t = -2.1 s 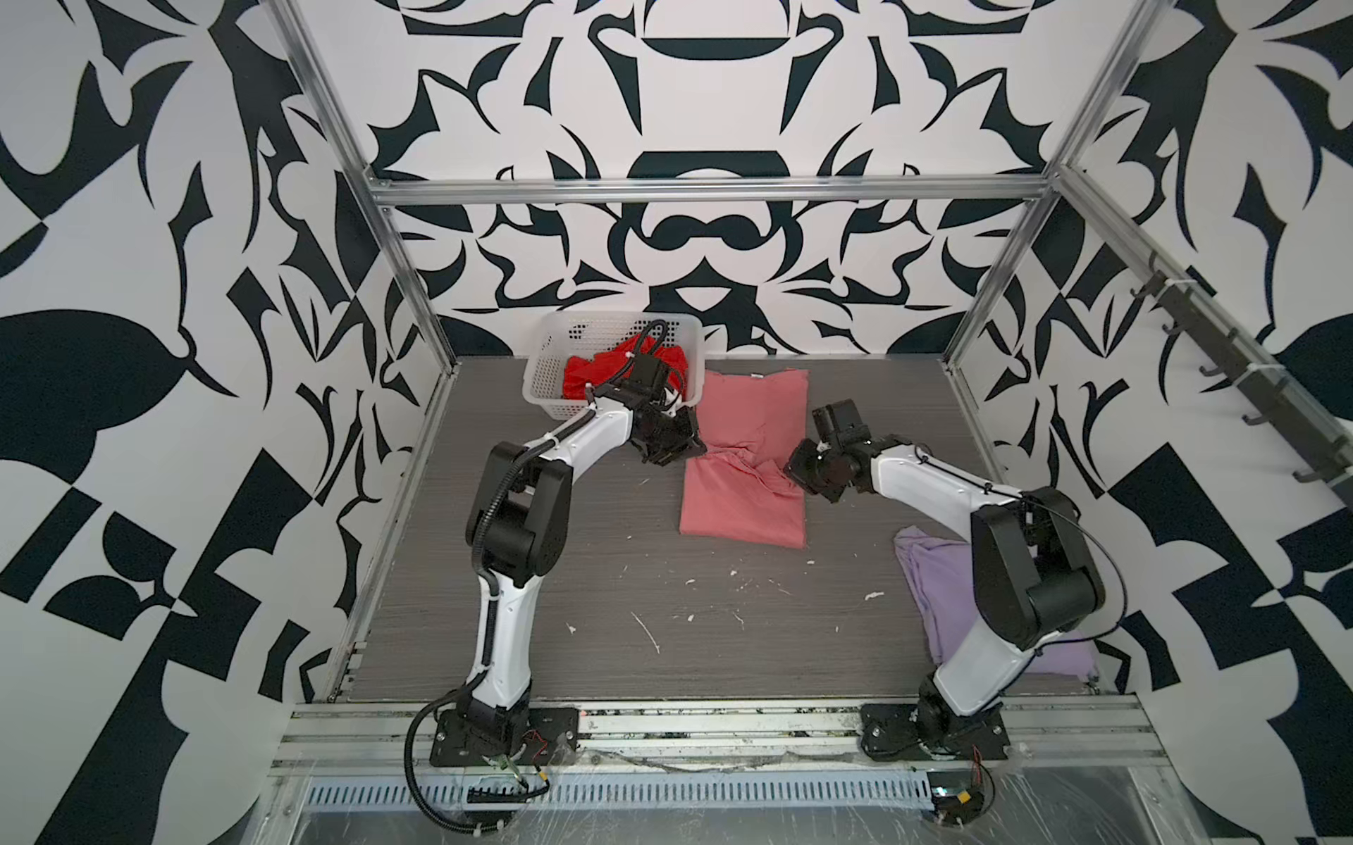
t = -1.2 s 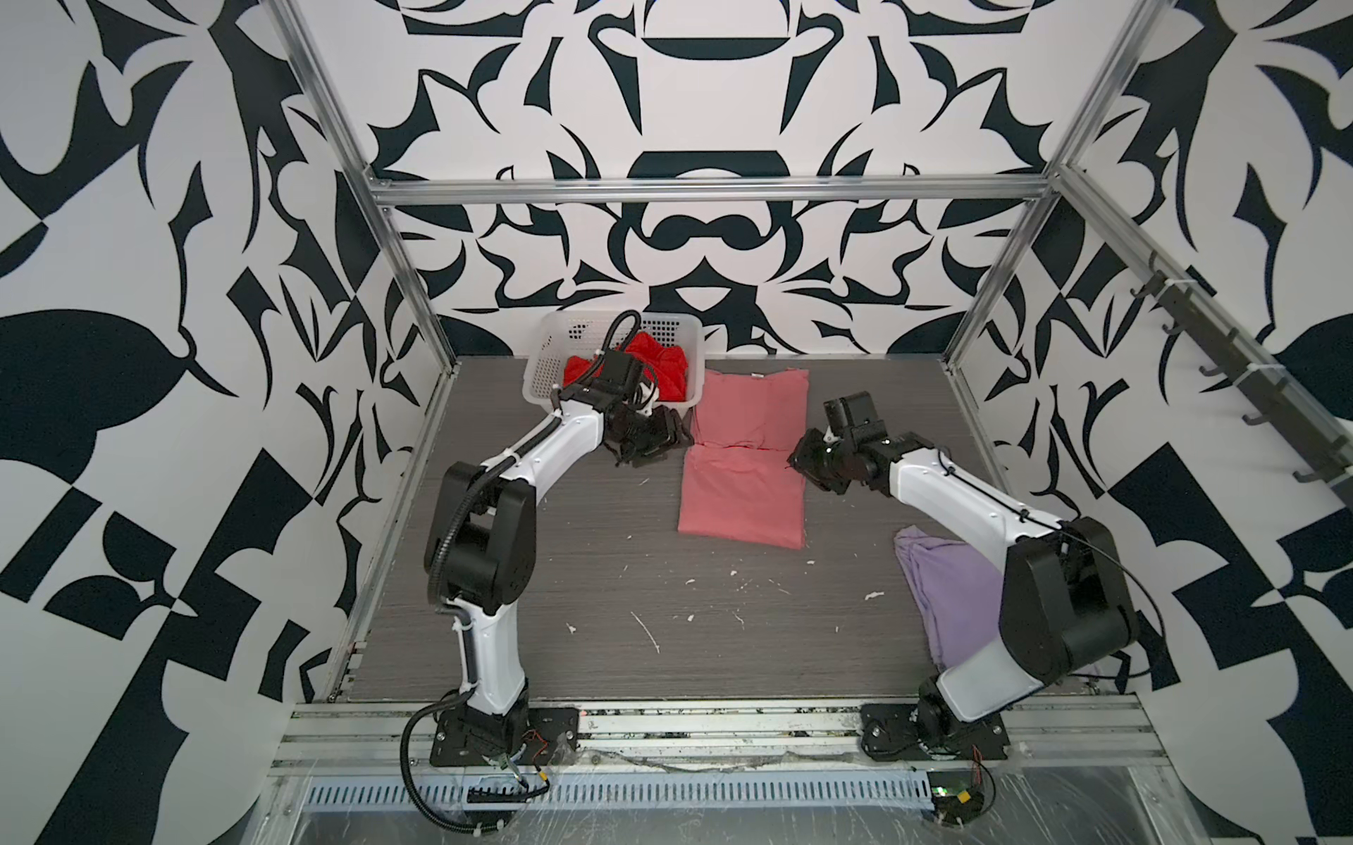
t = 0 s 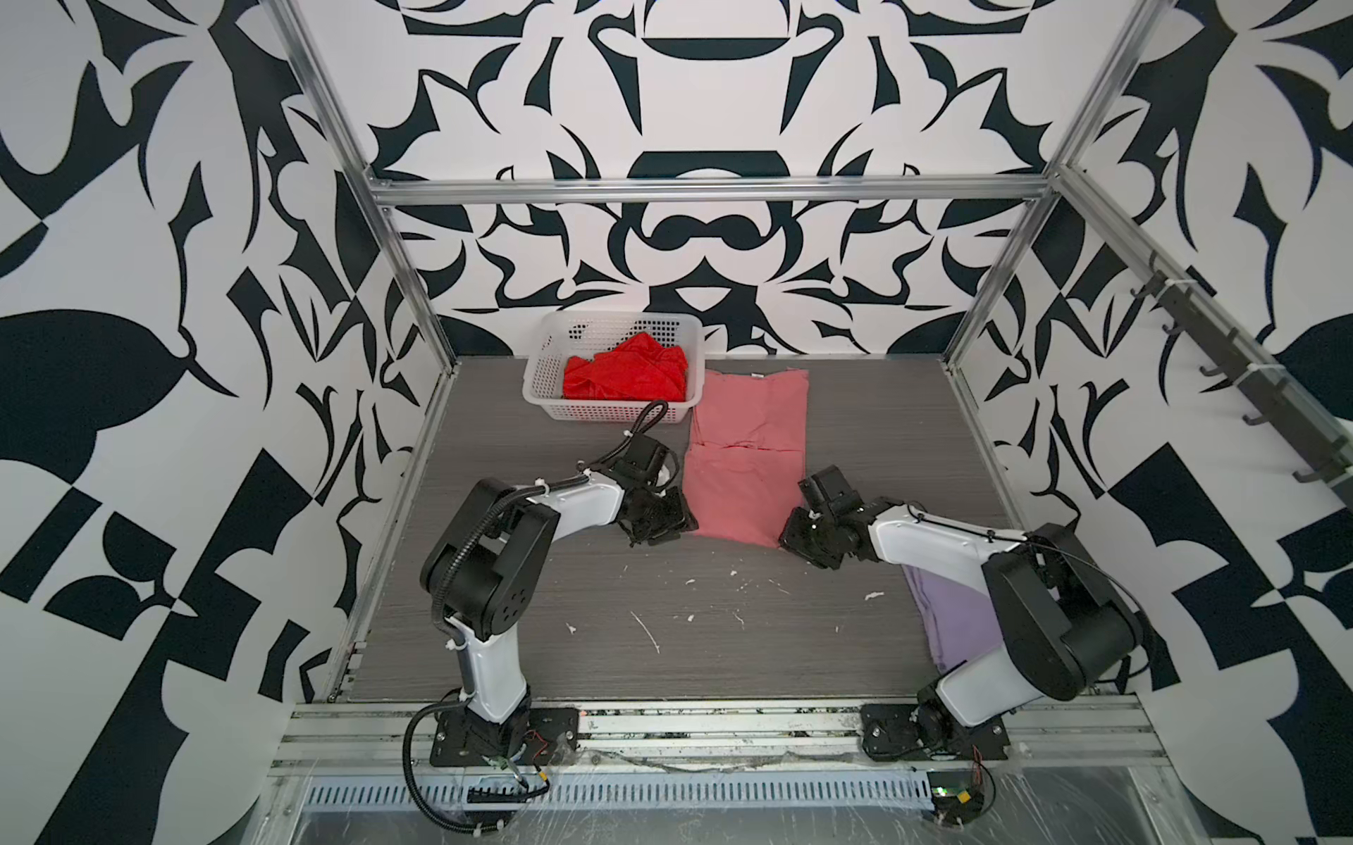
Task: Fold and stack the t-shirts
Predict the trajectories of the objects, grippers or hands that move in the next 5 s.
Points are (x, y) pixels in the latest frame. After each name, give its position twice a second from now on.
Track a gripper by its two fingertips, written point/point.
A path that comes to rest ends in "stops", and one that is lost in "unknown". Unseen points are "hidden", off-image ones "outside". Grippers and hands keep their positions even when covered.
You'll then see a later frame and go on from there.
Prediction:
pink t-shirt: (746, 458) (748, 484) (750, 505) (751, 511) (751, 511) (751, 512) (753, 512) (754, 513) (744, 492) (742, 485) (743, 478)
robot's left gripper: (679, 535)/(697, 527) (692, 540)/(693, 540) (694, 607)/(706, 603) (686, 619)/(714, 606) (697, 611)/(717, 601) (697, 608)/(714, 599) (697, 612)/(698, 611) (714, 600)/(715, 600) (716, 485)/(717, 484) (711, 445)/(712, 445) (706, 426)/(709, 423)
robot's right gripper: (781, 541)/(798, 549) (790, 553)/(790, 553) (810, 602)/(834, 613) (817, 613)/(846, 636) (802, 600)/(821, 619) (798, 600)/(799, 600) (801, 610)/(802, 610) (807, 609)/(808, 609) (775, 490)/(775, 490) (783, 460)/(784, 461) (792, 443)/(794, 445)

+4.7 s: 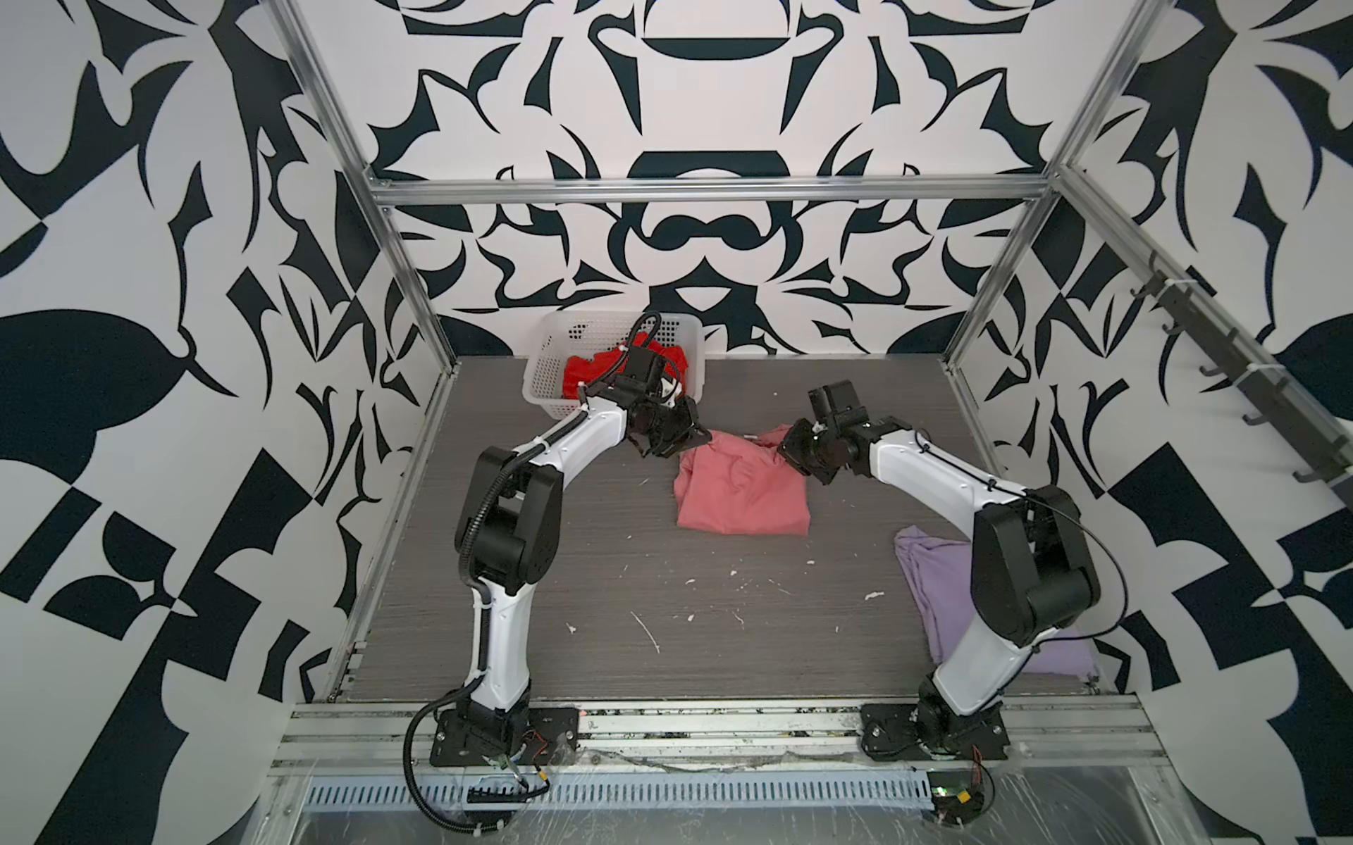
pink t-shirt: (742, 484) (744, 473) (744, 473) (744, 474) (743, 478) (745, 501) (748, 520) (748, 520) (746, 518) (743, 515) (746, 502)
robot's left gripper: (709, 438)/(709, 437) (696, 421)/(708, 411) (683, 418)/(702, 406) (712, 452)/(734, 444) (692, 480)/(713, 472) (697, 511)/(717, 505) (681, 509)/(708, 503) (650, 512)/(687, 502) (678, 517)/(710, 505) (703, 518)/(724, 506) (709, 512)/(711, 510)
robot's right gripper: (786, 455)/(787, 456) (787, 420)/(799, 433) (785, 411)/(798, 421) (762, 446)/(773, 453) (772, 461)/(784, 468) (801, 495)/(814, 501) (805, 480)/(821, 486) (759, 509)/(774, 514) (756, 508)/(770, 514) (745, 501)/(758, 508) (746, 497)/(766, 509)

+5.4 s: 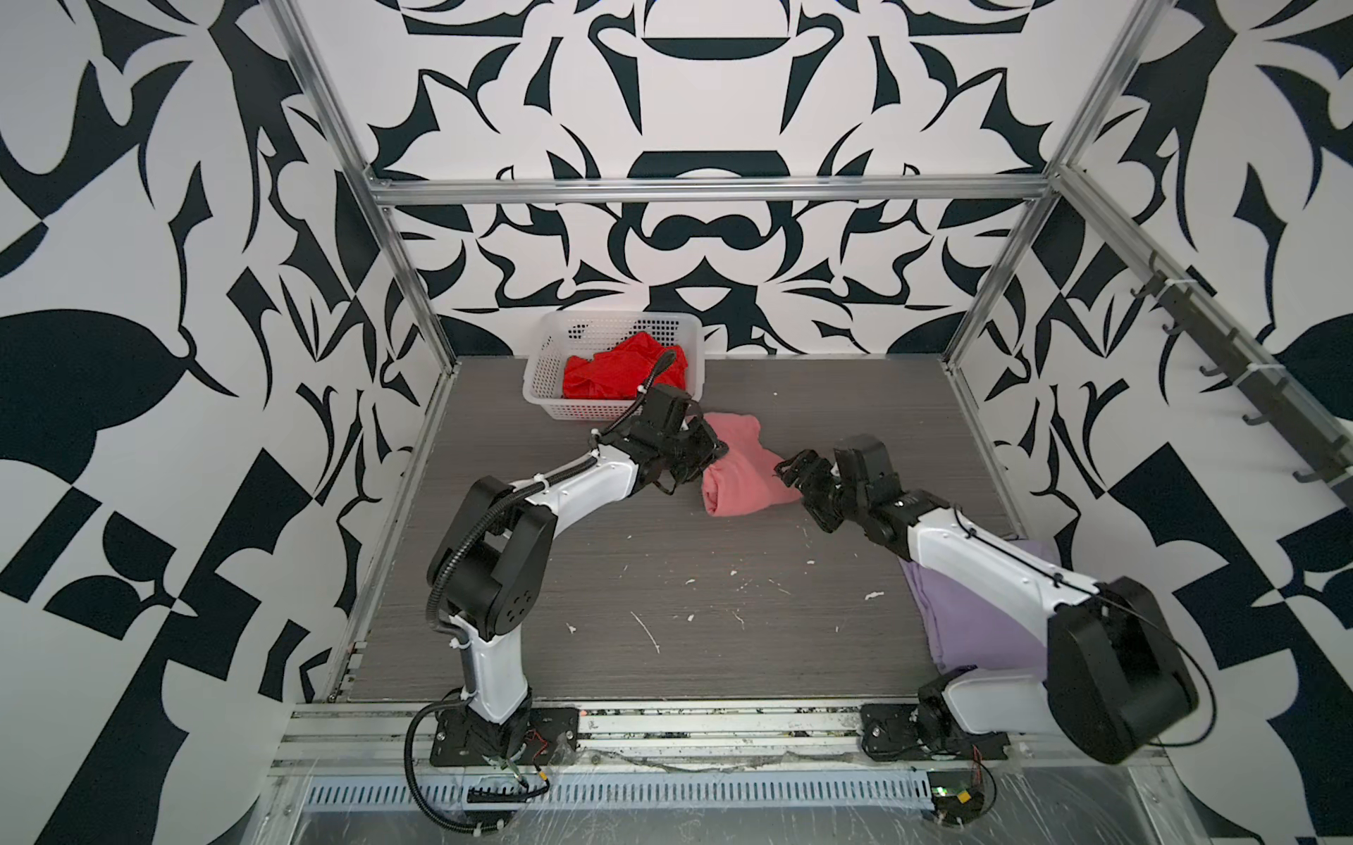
pink t-shirt: (744, 469) (744, 461) (741, 455) (743, 458) (746, 465) (784, 484) (865, 499) (945, 516) (984, 504) (975, 516) (963, 540)
robot's left gripper: (724, 452)/(727, 449) (727, 439)/(729, 435) (723, 435)/(725, 431) (718, 450)/(720, 446) (711, 461)/(722, 440) (659, 463)/(690, 439) (651, 444)/(686, 425) (657, 443)/(690, 425) stops
robot's right gripper: (776, 469)/(801, 500) (781, 462)/(785, 505) (761, 448)/(746, 488) (749, 452)/(742, 466) (750, 471)/(750, 472) (816, 481)/(817, 482) (902, 491)/(903, 491) (977, 498)/(978, 499) (1018, 469)/(1019, 470) (1016, 480)/(1017, 481) (1008, 532)/(1009, 533)

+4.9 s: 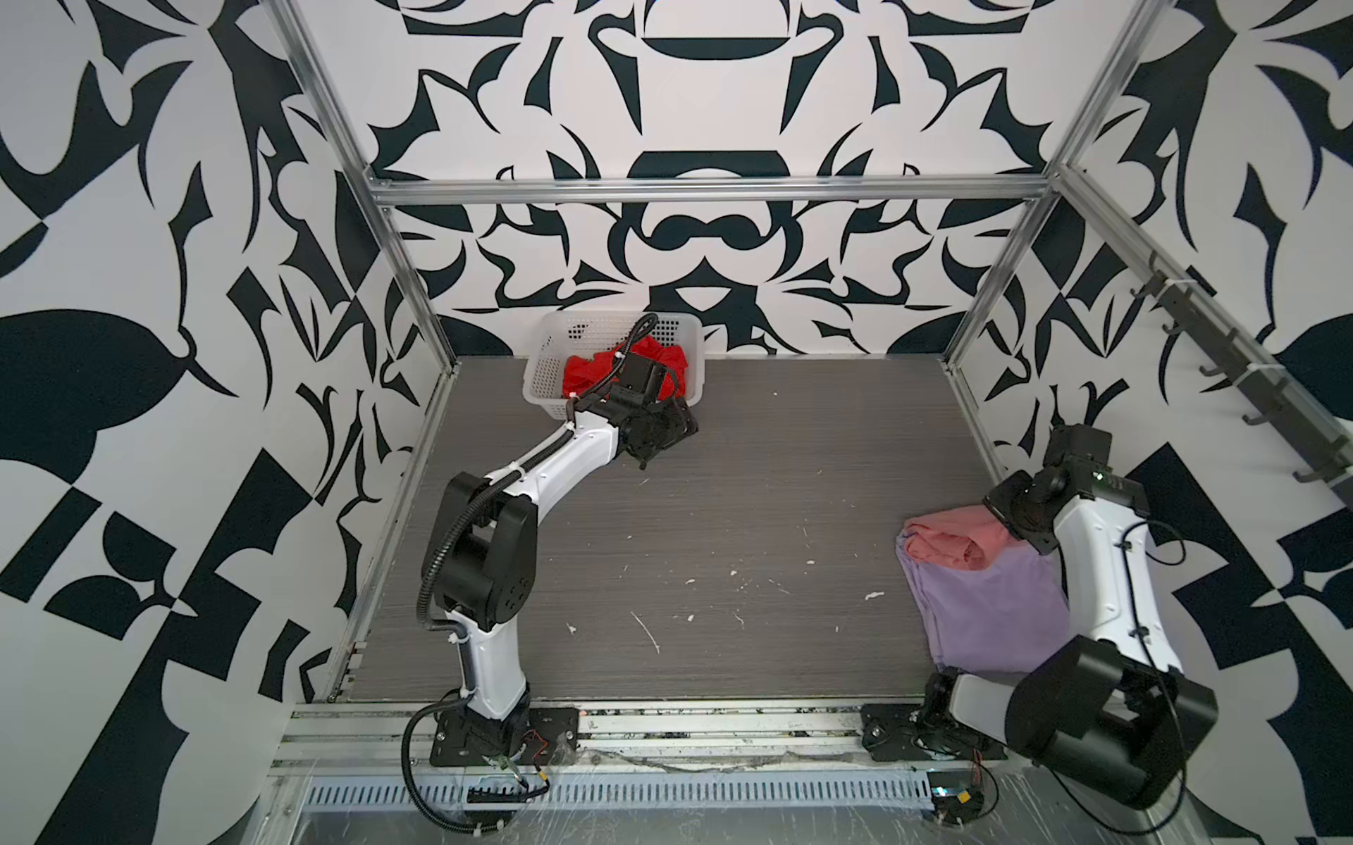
pink t-shirt: (962, 537) (966, 556) (972, 566) (977, 570) (984, 578) (998, 593) stops
robot's right gripper: (1006, 518)/(1007, 519) (1008, 577)/(1009, 578) (1015, 606)/(1016, 607) (1022, 588)/(1023, 589) (1020, 597)/(1030, 612) (1044, 593)/(1061, 621) (1002, 569)/(1013, 590) (997, 627)/(1009, 647) (1019, 642)/(1030, 661) (1014, 590)/(1025, 616) (1013, 626)/(1028, 660)

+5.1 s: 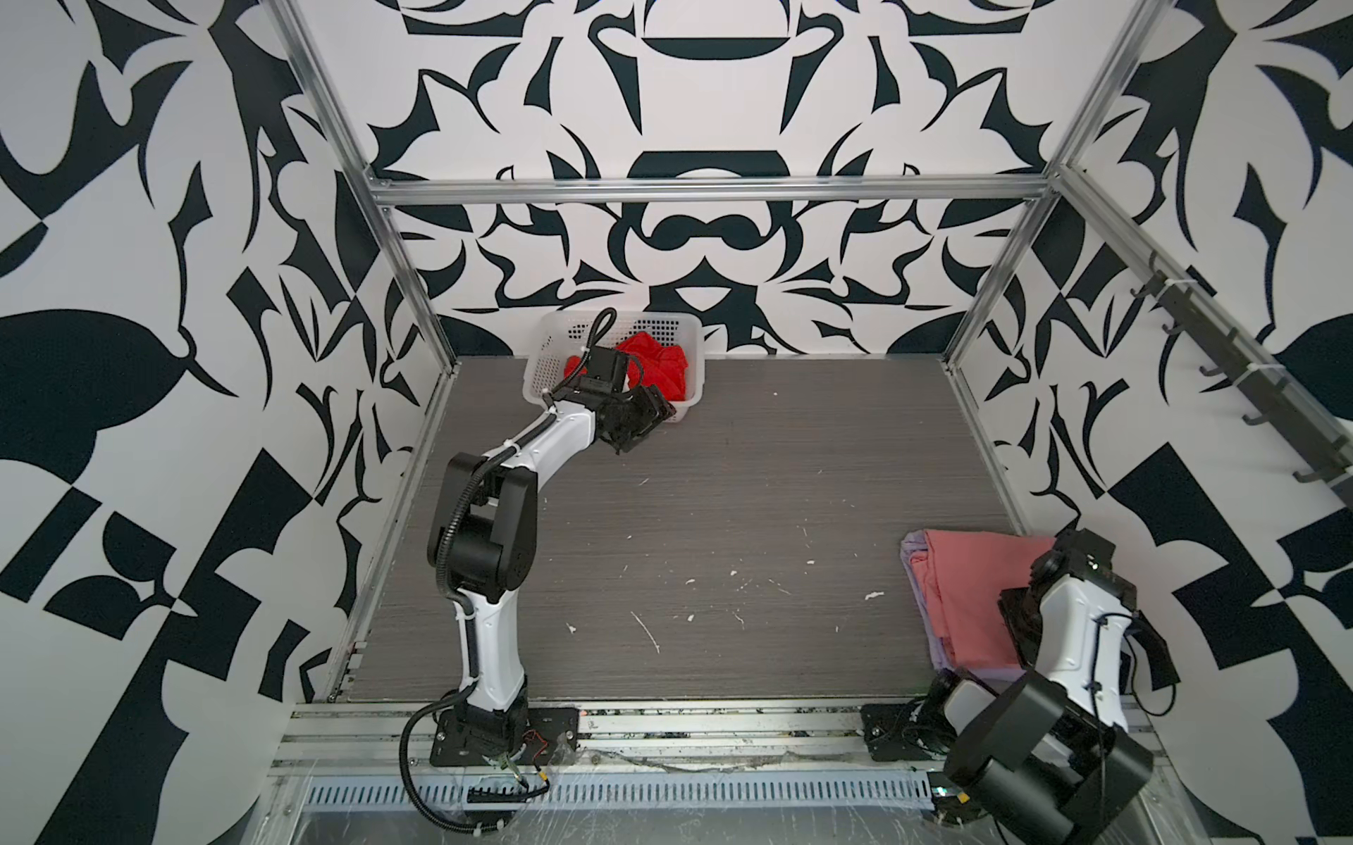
robot's left gripper: (648, 433)/(674, 410) (615, 423)/(644, 398) (503, 412)/(539, 374) (474, 435)/(513, 396) (455, 456)/(502, 423) (453, 490)/(504, 465) (457, 496)/(507, 473) (471, 489)/(521, 471) stops
robot's right gripper: (1017, 630)/(1030, 664) (1014, 606)/(1031, 646) (962, 429)/(996, 461) (854, 411)/(892, 428) (861, 446)/(910, 458) (893, 497)/(946, 510) (899, 499)/(950, 514) (876, 480)/(925, 489) (866, 482)/(920, 489) stops

